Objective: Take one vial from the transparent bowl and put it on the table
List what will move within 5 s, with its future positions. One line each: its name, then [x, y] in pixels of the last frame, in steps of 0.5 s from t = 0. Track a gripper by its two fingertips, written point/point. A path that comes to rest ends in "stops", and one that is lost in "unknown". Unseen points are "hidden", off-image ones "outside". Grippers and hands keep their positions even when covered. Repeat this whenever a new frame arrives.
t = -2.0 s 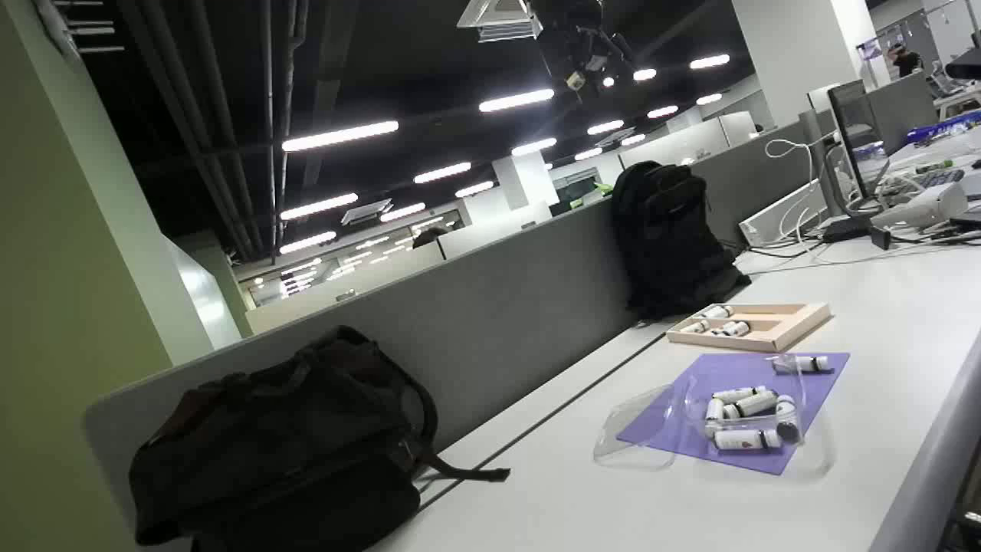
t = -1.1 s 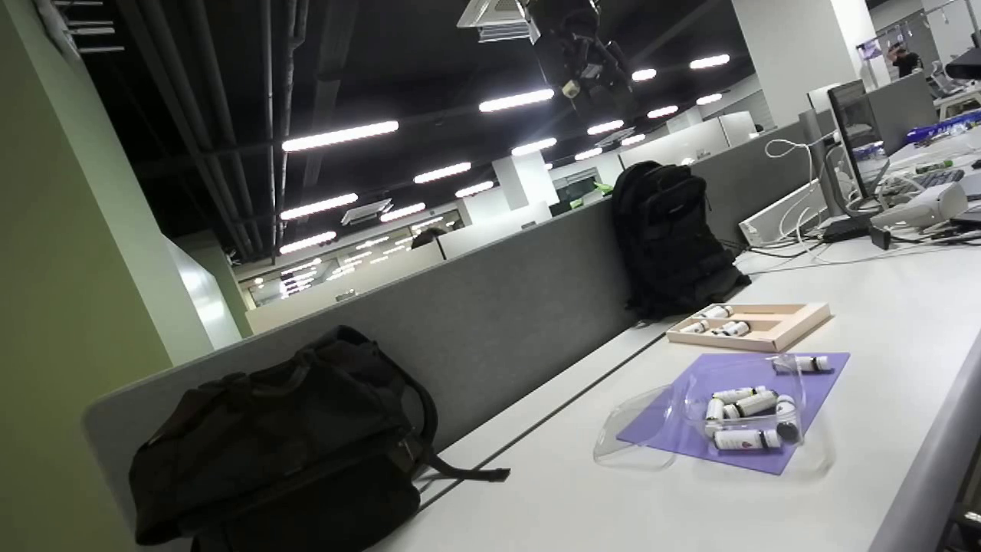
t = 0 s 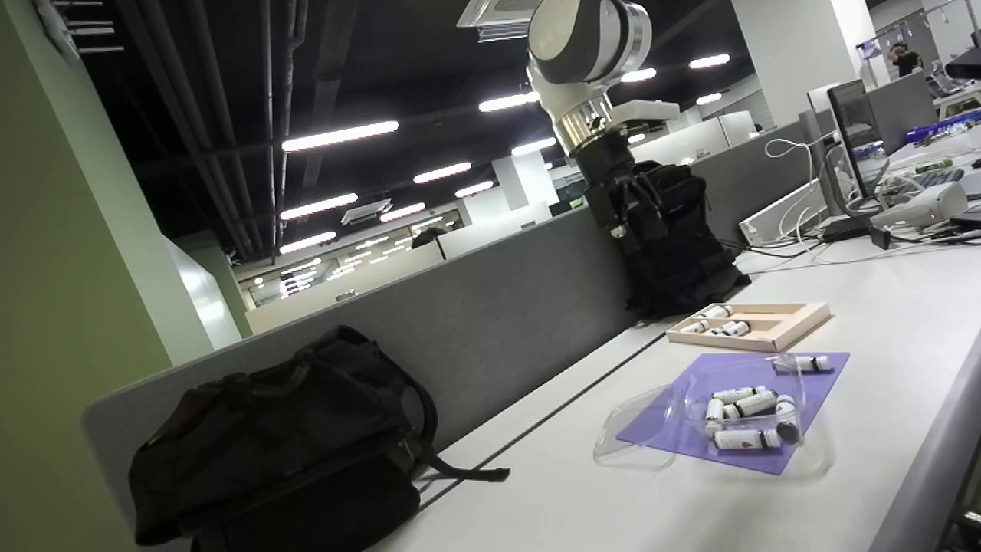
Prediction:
gripper: [659, 238]/[633, 250] [663, 250]/[638, 260] [713, 324]/[691, 335] [738, 375]/[720, 390] [741, 390]/[726, 408] [743, 393]/[733, 413] [738, 394]/[731, 418] [732, 395]/[724, 423] stops

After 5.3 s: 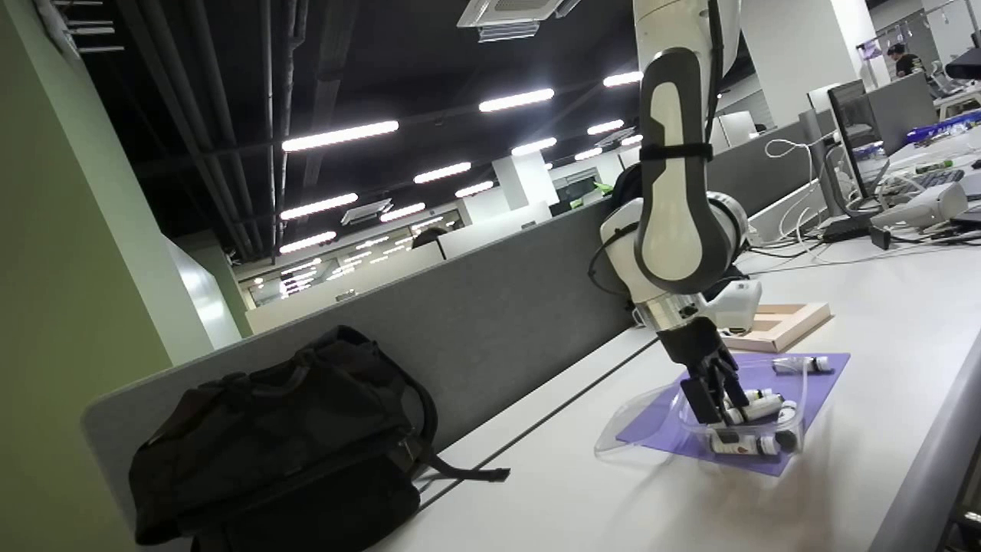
white vial with black band: [745, 445] [748, 445] [765, 437] [771, 434] [765, 442] [765, 442] [765, 442] [765, 442] [762, 442] [756, 442] [757, 389]
gripper: [740, 406]/[731, 439] [739, 406]/[733, 440] [760, 388]/[763, 425] [769, 377]/[773, 416] [781, 397]/[757, 435] [770, 401]/[728, 433] [782, 405]/[732, 437] [786, 414]/[734, 445] [767, 431]/[732, 451] [752, 438]/[736, 447] [759, 398]/[743, 406]

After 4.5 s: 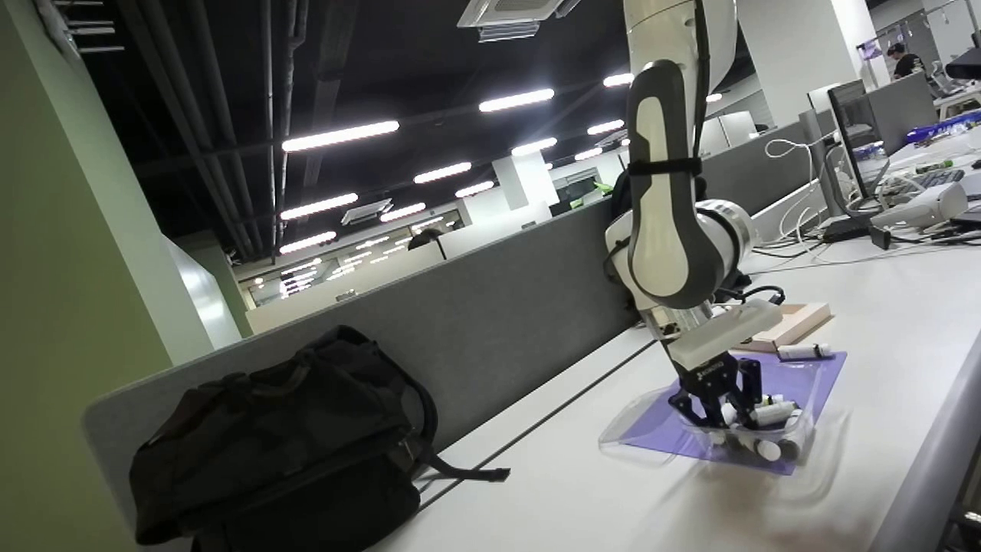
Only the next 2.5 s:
white vial with black band: [756, 442] [757, 386] [769, 329] [759, 347] [765, 371] [765, 371]
gripper: [752, 437]/[736, 446] [758, 392]/[743, 399] [764, 328]/[758, 335] [747, 349]/[745, 357] [753, 371]/[752, 380] [741, 346]/[733, 367]

